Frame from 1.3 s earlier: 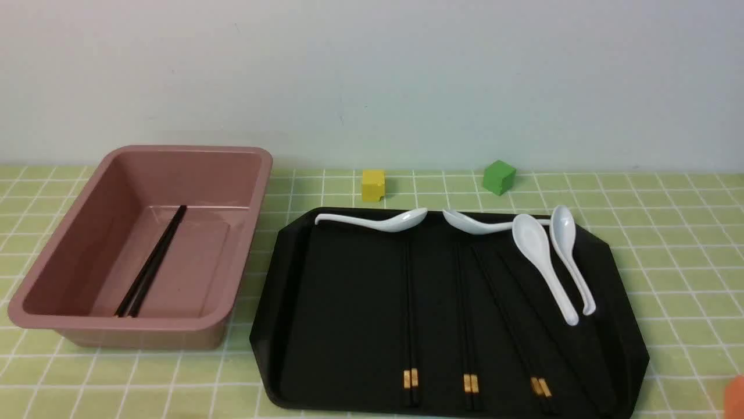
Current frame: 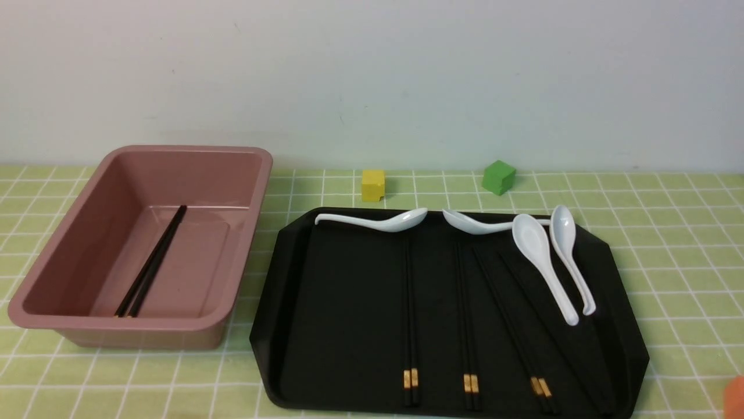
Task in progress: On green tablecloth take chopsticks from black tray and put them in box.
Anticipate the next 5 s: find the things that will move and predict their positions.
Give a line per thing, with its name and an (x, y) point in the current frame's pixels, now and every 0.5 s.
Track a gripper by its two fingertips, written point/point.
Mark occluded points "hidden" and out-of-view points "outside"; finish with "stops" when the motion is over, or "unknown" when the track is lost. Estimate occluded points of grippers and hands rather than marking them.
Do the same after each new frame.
black chopsticks with gold bands: (409, 321) (409, 321) (409, 321) (409, 321) (409, 321) (409, 321) (409, 321) (415, 306) (358, 222) (229, 165) (170, 235)
robot's left gripper: outside outside outside (193, 409)/(193, 409) (272, 363)/(272, 363) (363, 333)/(388, 333) (394, 333)/(429, 333) (402, 345)/(419, 346) (422, 214)/(435, 215) (164, 189)/(177, 187) (163, 260)/(175, 258)

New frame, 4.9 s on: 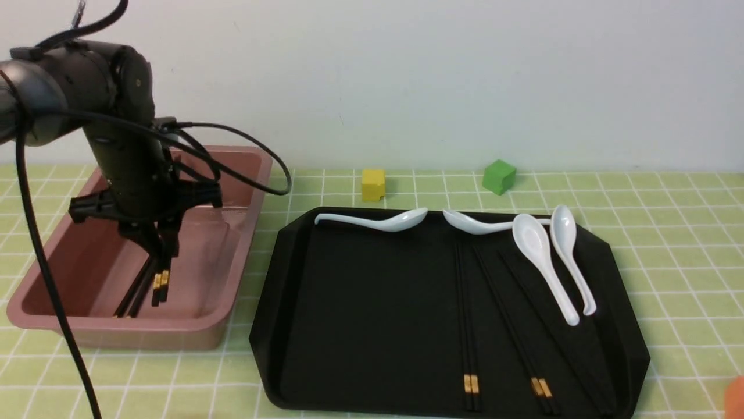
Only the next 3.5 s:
black chopsticks with gold bands: (169, 232) (174, 246) (180, 261) stops
robot's left gripper: (161, 251)/(173, 249) (146, 231)/(173, 227) (81, 176)/(81, 176) (20, 346)/(20, 346) outside outside outside outside

